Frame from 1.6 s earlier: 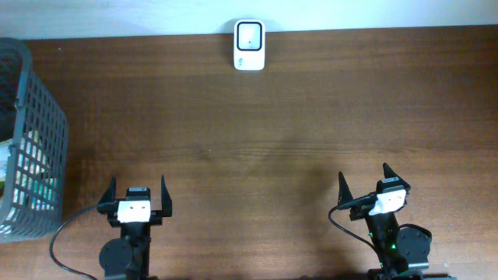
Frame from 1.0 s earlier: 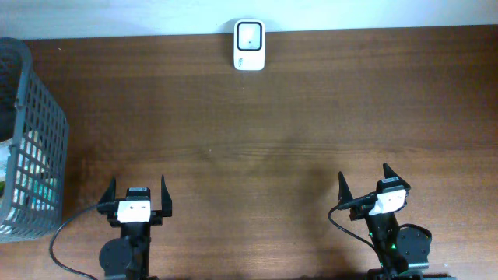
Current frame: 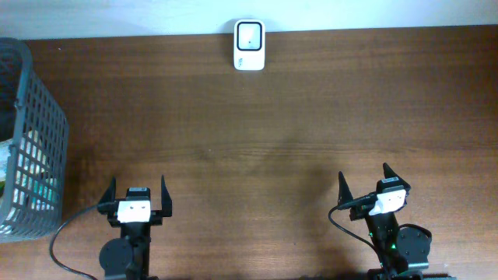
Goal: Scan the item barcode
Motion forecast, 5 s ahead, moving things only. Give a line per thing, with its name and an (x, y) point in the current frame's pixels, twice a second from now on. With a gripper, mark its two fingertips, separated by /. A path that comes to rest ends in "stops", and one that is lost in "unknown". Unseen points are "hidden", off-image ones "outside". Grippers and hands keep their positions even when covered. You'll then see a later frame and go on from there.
robot's left gripper: (114, 178)/(159, 178) (114, 178)/(159, 178) (114, 178)/(159, 178) (114, 178)/(159, 178) (110, 180)/(155, 177) (114, 173)/(160, 174) (92, 92)/(145, 98) outside/(30, 50) outside outside outside

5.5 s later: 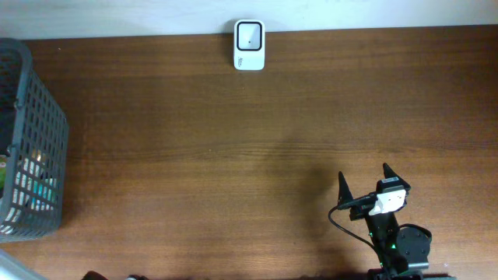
white snack bag: hidden (138, 103) (212, 146) (214, 153) stops
robot's left gripper: outside (103, 53)/(103, 53) (202, 101)/(202, 101) (207, 113)/(207, 113) (211, 114)/(211, 114) (163, 55)/(197, 61) (0, 70)/(42, 53) outside/(29, 66) outside/(13, 75) outside outside/(6, 167)

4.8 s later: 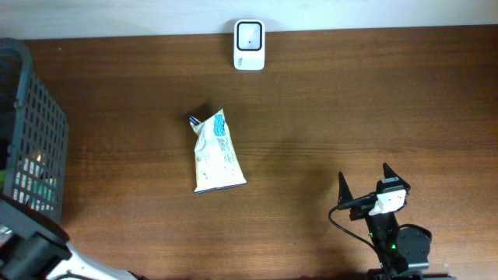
green snack packet: (2, 173) hidden hidden (174, 135) (191, 138) (191, 138) (191, 138) (191, 138) (191, 138) (193, 136) (195, 135)
white tube with gold cap: (28, 180) (28, 180) (28, 180) (28, 180) (28, 180) (28, 180) (25, 177) (8, 157) hidden hidden (177, 142)
small teal tissue pack: (42, 191) (42, 191) (42, 191) (42, 191) (42, 191) (42, 191) (40, 188) (31, 177) (41, 170) stops
robot's left gripper: outside/(4, 155) outside/(3, 186) outside (149, 107)/(149, 107) (172, 138)/(195, 132) outside outside/(23, 180) (13, 175)/(22, 174) outside (124, 88)/(124, 88) (154, 127)/(185, 120)

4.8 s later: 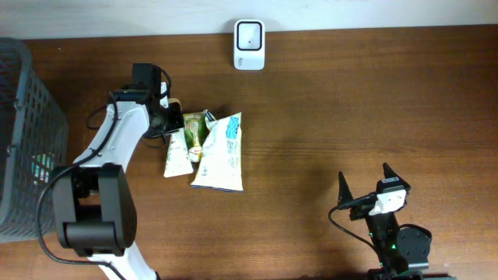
white snack bag: (221, 154) (221, 154) (221, 154) (221, 154) (221, 154) (221, 154) (224, 154) (226, 155) (226, 155) (226, 155) (232, 159)
small teal tissue pack: (43, 168) (44, 168) (45, 169) (46, 169) (94, 159) (143, 148) (153, 144) stops
robot's left gripper: (172, 127)/(174, 126) outside/(26, 51) outside/(21, 144) (43, 168)/(43, 168) (12, 54)/(13, 54) (145, 133)/(146, 133) (142, 149)/(172, 139) (123, 112)/(161, 105) (124, 112)/(162, 105) (102, 104)/(144, 97) (49, 104)/(98, 101)
robot's right gripper: (342, 173)/(383, 164) (342, 173)/(383, 165) (342, 173)/(383, 164) (342, 173)/(383, 164) (342, 173)/(383, 164) (342, 173)/(383, 164) (342, 173)/(383, 165) (336, 175)/(375, 163) (310, 155)/(338, 133) (217, 127)/(240, 110) (205, 130)/(207, 129)

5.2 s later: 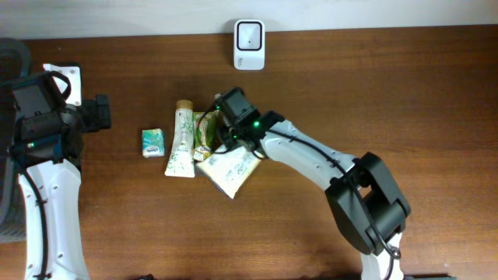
white snack bag: (236, 161) (269, 173) (268, 166) (266, 159) (265, 152) (259, 86) (262, 49) (270, 31) (288, 15) (321, 3) (357, 70)
robot's right gripper: (233, 131)/(235, 130) (287, 136)/(310, 129) (308, 153)/(346, 158) (274, 173)/(293, 181) (277, 156)/(279, 155) (276, 132)/(276, 132) (264, 32)/(264, 32) (278, 27)/(278, 27) (277, 30)/(277, 30) (333, 37)/(334, 37) (408, 130)/(409, 132)

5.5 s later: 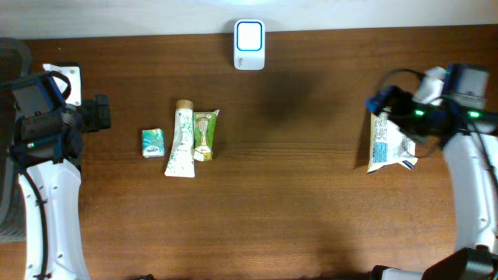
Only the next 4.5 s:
green snack packet: (204, 135) (204, 136) (211, 132) (236, 103) (245, 60) (254, 17) (255, 23) (258, 27) (261, 26) (348, 115)
robot's right gripper: (373, 105)/(402, 126) (195, 126)/(215, 126) (209, 148)/(212, 148) (245, 118)/(245, 117) (282, 97)/(282, 97) (266, 40)/(267, 40) (261, 28)/(261, 28) (266, 35)/(266, 35) (277, 19)/(277, 19) (343, 101)/(343, 101)

